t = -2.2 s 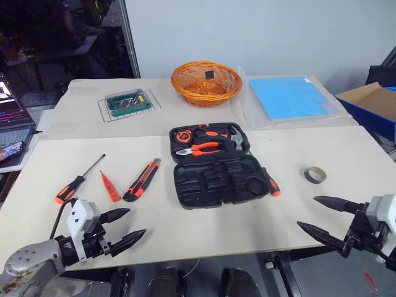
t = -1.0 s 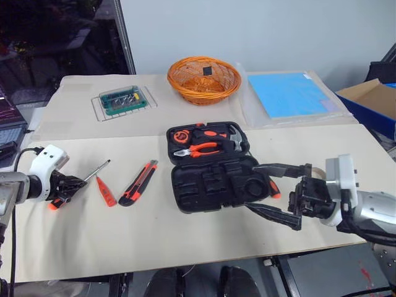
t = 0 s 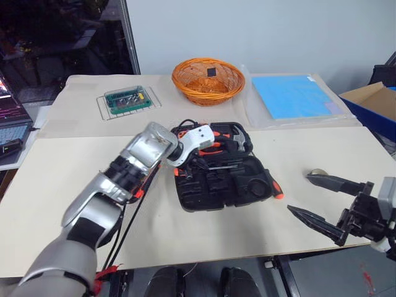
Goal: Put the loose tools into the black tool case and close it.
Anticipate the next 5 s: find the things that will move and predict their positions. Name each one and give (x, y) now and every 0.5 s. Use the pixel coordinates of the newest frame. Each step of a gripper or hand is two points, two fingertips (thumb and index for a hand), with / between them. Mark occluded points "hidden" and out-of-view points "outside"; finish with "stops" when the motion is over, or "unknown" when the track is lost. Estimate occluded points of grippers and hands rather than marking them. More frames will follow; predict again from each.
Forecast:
black tool case: (220, 168) (220, 165) (219, 163) (218, 160) (216, 160) (215, 160) (214, 160) (211, 160) (207, 160) stops
black and orange flathead screwdriver: (204, 170) (207, 167) (208, 164) (209, 161) (208, 161) (207, 161) (206, 160) (203, 161) (198, 161) stops
black and orange Phillips screwdriver: (267, 176) (269, 176) (269, 176) (269, 175) (268, 175) (267, 174) (269, 173) (259, 161) (236, 148) (226, 159) (217, 170)
red voltage tester pen: (110, 187) (112, 186) (114, 186) (115, 185) (113, 186) (112, 186) (111, 186) (108, 188) (103, 192) stops
black tape roll: (318, 177) (320, 177) (320, 178) (321, 178) (320, 177) hidden hidden hidden (309, 171) stops
left gripper: (204, 166)/(207, 169) (207, 163)/(211, 167) (208, 161)/(211, 164) (208, 159)/(210, 161) (213, 159)/(216, 161) (209, 165)/(215, 180) (203, 171)/(212, 194) (183, 172)/(194, 193) (157, 175)/(169, 194) (152, 178)/(164, 198) (147, 181)/(158, 202)
right gripper: (306, 177)/(287, 206) (305, 176)/(287, 206) (302, 175)/(285, 205) (299, 173)/(282, 204) (312, 187)/(288, 205) (299, 182)/(276, 193) (286, 177)/(270, 184) (271, 165)/(265, 172) (249, 147)/(246, 158) (241, 150)/(241, 166) (233, 153)/(235, 175)

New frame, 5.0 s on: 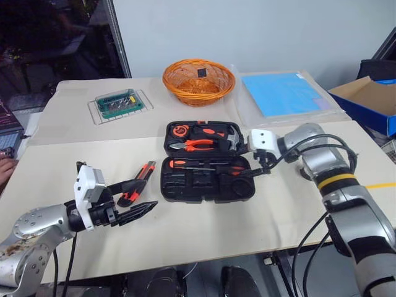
black tool case: (206, 163) (203, 163) (200, 164) (205, 163) (209, 163) (212, 163) stops
black and orange flathead screwdriver: (198, 164) (195, 164) (193, 165) (197, 164) (201, 164) (204, 164) stops
red voltage tester pen: (103, 192) (100, 194) (97, 196) (102, 192) (106, 189) (104, 186) (148, 172) (194, 162) (196, 174) stops
black tape roll: (309, 172) (306, 171) (304, 170) (309, 172) hidden hidden hidden hidden (317, 176) stops
left gripper: (147, 181)/(158, 202) (143, 178)/(157, 197) (139, 177)/(153, 193) (100, 185)/(110, 185) (100, 195)/(115, 191) (103, 193)/(110, 192) (142, 175)/(146, 178) (183, 160)/(185, 167) (187, 171)/(188, 178) (188, 166)/(188, 181) (190, 171)/(192, 178)
right gripper: (233, 153)/(235, 175) (225, 160)/(225, 172) (213, 168)/(212, 171) (217, 165)/(212, 191) (223, 165)/(218, 199) (228, 165)/(223, 199) (245, 170)/(236, 202) (267, 177)/(254, 207) (292, 181)/(275, 210) (290, 178)/(273, 208) (287, 177)/(270, 207)
human hand: (2, 159)/(14, 160) (1, 162)/(11, 163) (1, 165)/(9, 166) (2, 161)/(14, 161) (3, 153)/(15, 151) (1, 151)/(8, 150) (1, 147)/(10, 148) (3, 144)/(15, 146) (8, 144)/(20, 145) (8, 145)/(22, 146) (11, 144)/(25, 145)

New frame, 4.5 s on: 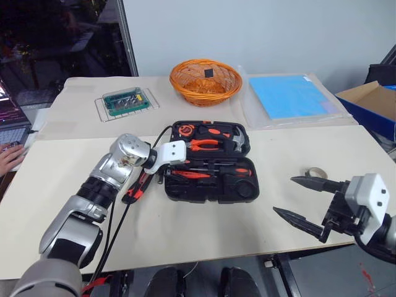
black and orange flathead screwdriver: (204, 163) (205, 163) (206, 163) (207, 164) (208, 164) (208, 164) stops
orange and black utility knife: (141, 182) (142, 181) (144, 181) (145, 181) (146, 181) (161, 182) (185, 185) (205, 187) (207, 189) stops
black tape roll: (316, 176) (317, 176) (318, 177) (319, 177) stops
left gripper: (188, 166)/(188, 181) (190, 171)/(192, 178) (179, 177)/(184, 180) (159, 183)/(170, 185) (139, 189)/(155, 191) (151, 187)/(162, 193) (175, 183)/(179, 194) (196, 180)/(194, 195) (199, 186)/(200, 194) (205, 187)/(208, 191) (219, 178)/(221, 183)
right gripper: (290, 178)/(273, 208) (287, 177)/(270, 207) (283, 177)/(268, 208) (278, 177)/(266, 210) (274, 177)/(263, 213) (278, 183)/(269, 219) (295, 194)/(280, 229) (307, 204)/(288, 236) (304, 200)/(285, 231) (303, 197)/(283, 226) (306, 196)/(285, 222)
human hand: (8, 145)/(22, 146) (11, 144)/(25, 145) (12, 144)/(26, 145) (12, 146)/(26, 146) (12, 148)/(25, 147) (10, 150)/(24, 149) (6, 151)/(18, 150) (3, 152)/(15, 151) outside outside outside

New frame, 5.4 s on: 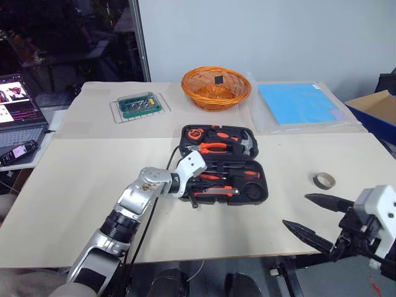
black tool case: (220, 166) (218, 165) (215, 165) (213, 164) (210, 164) (212, 165) (213, 166) (211, 165) stops
black and orange flathead screwdriver: (213, 165) (211, 165) (208, 165) (206, 165) (203, 165) (205, 166) (206, 166) (203, 166) stops
black and orange Phillips screwdriver: (230, 173) (228, 173) (225, 172) (223, 172) (220, 172) (222, 173) (223, 174) (221, 173) stops
red voltage tester pen: (202, 176) (200, 177) (197, 177) (195, 177) (193, 178) (195, 178) (196, 179) (193, 178) stops
orange and black utility knife: (210, 191) (208, 192) (206, 192) (204, 192) (201, 191) (203, 192) (203, 193) (200, 193) stops
black tape roll: (324, 181) (322, 179) (319, 177) (303, 173) (280, 170) (261, 180) (238, 189) (202, 194) (199, 194) (204, 189) (248, 187)
left gripper: (215, 182)/(217, 185) (228, 172)/(232, 184) (244, 159)/(251, 182) (229, 163)/(236, 186) (209, 171)/(215, 194) (195, 174)/(202, 196) (180, 169)/(191, 187) (168, 144)/(183, 154) (161, 171)/(170, 196) (158, 187)/(163, 218) (173, 185)/(177, 216)
right gripper: (304, 196)/(282, 220) (320, 183)/(298, 198) (331, 173)/(311, 181) (299, 171)/(291, 178) (277, 170)/(271, 178) (258, 175)/(256, 190) (245, 173)/(243, 192) (243, 155)/(232, 169) (204, 183)/(202, 202) (202, 191)/(198, 202) (245, 191)/(239, 200)

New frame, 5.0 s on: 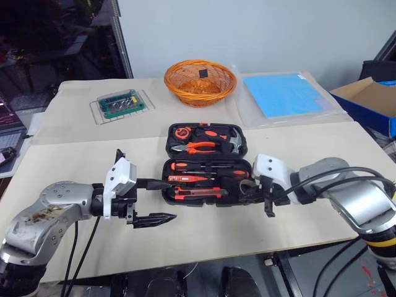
black tool case: (209, 165) (210, 165) (210, 166) (212, 166) (209, 166) (207, 165) (207, 156) (209, 159) (212, 172) (214, 177) (215, 178)
black tape roll: (248, 187) (247, 188) (246, 192) (246, 195) (243, 195) (240, 193) (240, 189) (241, 188) (243, 190) hidden hidden
left gripper: (173, 185)/(177, 216) (174, 183)/(179, 213) (173, 183)/(178, 213) (171, 152)/(185, 166) (174, 135)/(186, 142) (172, 135)/(180, 141) (168, 128)/(173, 132) (165, 138)/(168, 144) (160, 162)/(161, 173) (155, 175)/(160, 192) (181, 164)/(187, 190)
right gripper: (245, 191)/(239, 200) (245, 189)/(238, 199) (243, 183)/(236, 204) (252, 152)/(240, 165) (252, 138)/(243, 144) (246, 138)/(244, 142) (243, 123)/(242, 129) (249, 138)/(246, 145) (258, 171)/(250, 181) (248, 181)/(240, 195) (244, 182)/(241, 188)

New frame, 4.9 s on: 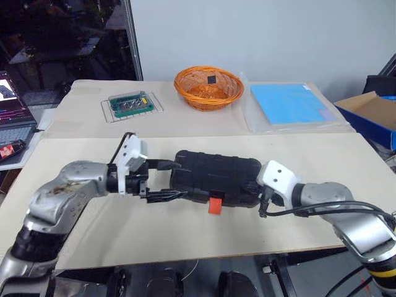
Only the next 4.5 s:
black tool case: (216, 179) (210, 173) (204, 167) (199, 164) (203, 163) (206, 163) (205, 163) (204, 162) (201, 161) (200, 160)
left gripper: (182, 165)/(187, 192) (179, 158)/(186, 179) (177, 151)/(185, 165) (170, 155)/(177, 161) (191, 160)/(195, 186) (194, 174)/(199, 199) stops
right gripper: (245, 184)/(241, 189) (241, 177)/(238, 183) (238, 170)/(236, 177) (232, 163)/(230, 170) (244, 177)/(227, 193) (235, 174)/(217, 186) (233, 176)/(215, 188) (229, 176)/(219, 182) (225, 173)/(215, 179) (223, 172)/(213, 178)

